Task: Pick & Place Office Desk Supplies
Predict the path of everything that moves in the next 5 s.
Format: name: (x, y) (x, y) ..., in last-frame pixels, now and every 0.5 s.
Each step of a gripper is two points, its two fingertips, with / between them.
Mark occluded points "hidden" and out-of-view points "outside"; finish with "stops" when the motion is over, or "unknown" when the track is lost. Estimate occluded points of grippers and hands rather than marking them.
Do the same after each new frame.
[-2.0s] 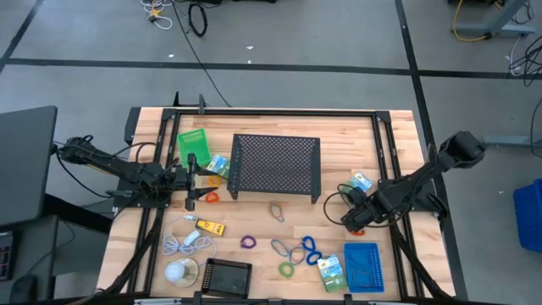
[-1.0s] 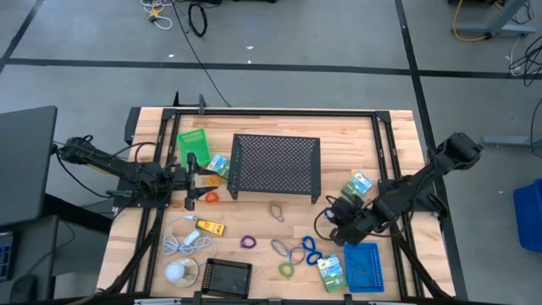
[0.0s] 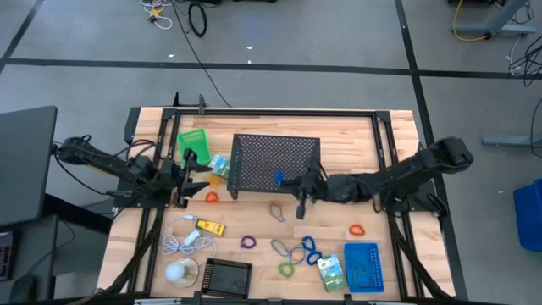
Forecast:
blue hair tie: (279, 177) (253, 169) (251, 156) (252, 153) (252, 153) (253, 154) (255, 154) (237, 145) (220, 139) hidden hidden
robot's left gripper: (213, 169)/(211, 183) (225, 161)/(223, 173) (240, 154)/(241, 166) (252, 149)/(255, 162) (254, 147)/(257, 156) (255, 150)/(256, 151) (255, 151)/(255, 152) (240, 140)/(241, 141) (214, 135)/(215, 137) (201, 142)/(203, 143) (199, 151)/(200, 152)
robot's right gripper: (276, 183)/(276, 182) (251, 175)/(251, 175) (249, 160)/(249, 160) (250, 159)/(250, 159) (250, 162)/(250, 162) (250, 162)/(250, 162) (246, 170)/(251, 161) (245, 180)/(253, 163) (248, 191)/(254, 174) stops

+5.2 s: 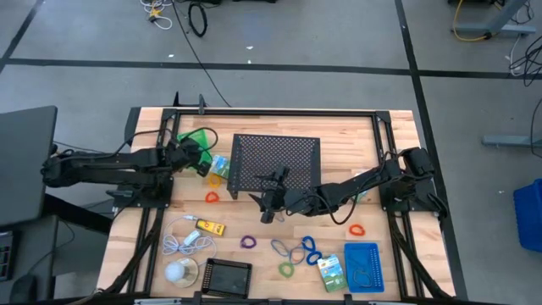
robot's left gripper: (200, 152)/(201, 153) (199, 152)/(201, 153) (194, 144)/(202, 149) (215, 135)/(223, 147) (227, 159)/(228, 176) (227, 172)/(226, 189) stops
robot's right gripper: (249, 194)/(255, 177) (249, 194)/(255, 177) (249, 195)/(254, 177) (253, 208)/(258, 190) (274, 224)/(278, 206) (324, 226)/(330, 210) (348, 232)/(355, 216) (361, 230)/(368, 216) (358, 226)/(363, 216) (356, 226)/(361, 215) (355, 230)/(359, 220)

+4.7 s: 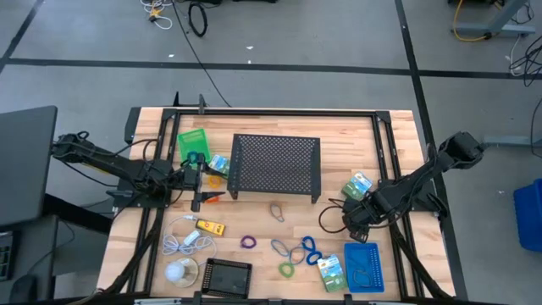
red-orange hair tie: hidden hidden hidden hidden (318, 220) (301, 206) (281, 177) (270, 167) (257, 167) stops
robot's left gripper: (227, 176)/(225, 193) (227, 176)/(225, 193) (227, 175)/(226, 192) (227, 175)/(226, 192) (227, 175)/(226, 191) (226, 174)/(225, 191) (233, 166)/(232, 182) (249, 163)/(248, 179) (261, 162)/(260, 178) (261, 165)/(261, 177) (261, 169)/(261, 170)
robot's right gripper: (357, 227)/(361, 217) (356, 230)/(359, 220) (358, 221)/(358, 221) (343, 218)/(343, 218) (328, 219)/(328, 219) (301, 203)/(301, 203) (282, 171)/(282, 171) (271, 163)/(271, 163) (257, 165)/(257, 165) stops

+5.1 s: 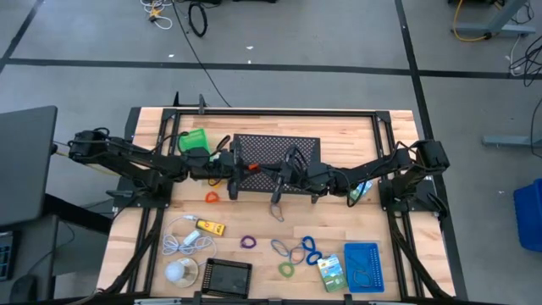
red-orange hair tie: (253, 167) (253, 168) (240, 154) (212, 146) (198, 147) hidden hidden hidden hidden (199, 159) (199, 159)
robot's left gripper: (261, 169)/(261, 170) (261, 169)/(261, 171) (244, 153)/(244, 155) (214, 145)/(215, 146) (200, 148)/(201, 149) (196, 156)/(198, 157) (193, 152)/(200, 156) (203, 146)/(211, 152) (206, 171)/(211, 179) (211, 199)/(212, 210) (208, 194)/(210, 204)
robot's right gripper: (257, 166)/(257, 165) (255, 173)/(259, 160) (262, 188)/(268, 171) (268, 199)/(272, 184) (272, 204)/(275, 189) (276, 211)/(280, 196) stops

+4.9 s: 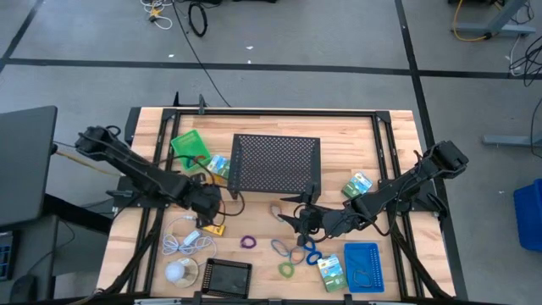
robot's left gripper: (210, 195)/(212, 206) (209, 194)/(212, 204) (211, 198)/(213, 208) (211, 200)/(211, 201) (211, 203)/(211, 204) (213, 181)/(213, 181) (200, 158)/(200, 159) (196, 152)/(196, 152) (195, 149)/(195, 150) (193, 148)/(196, 150) (199, 146)/(206, 152)

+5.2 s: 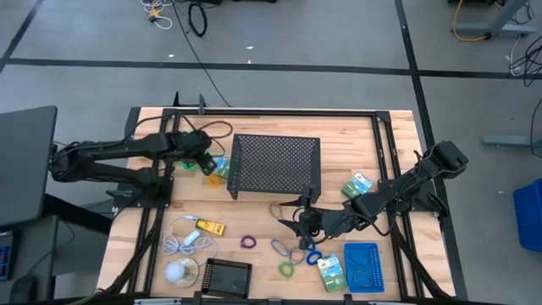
yellow hair tie: (214, 180) (214, 180) (214, 180) hidden hidden hidden hidden hidden (195, 142) hidden hidden
robot's left gripper: (205, 151)/(212, 158) (208, 175)/(211, 184) (213, 181)/(215, 190) (214, 183)/(215, 192) (214, 186)/(214, 190) (214, 190)/(215, 191) (219, 179)/(219, 179) (213, 158)/(213, 158) (197, 145)/(197, 145) (195, 146)/(196, 147) (194, 148)/(197, 150)

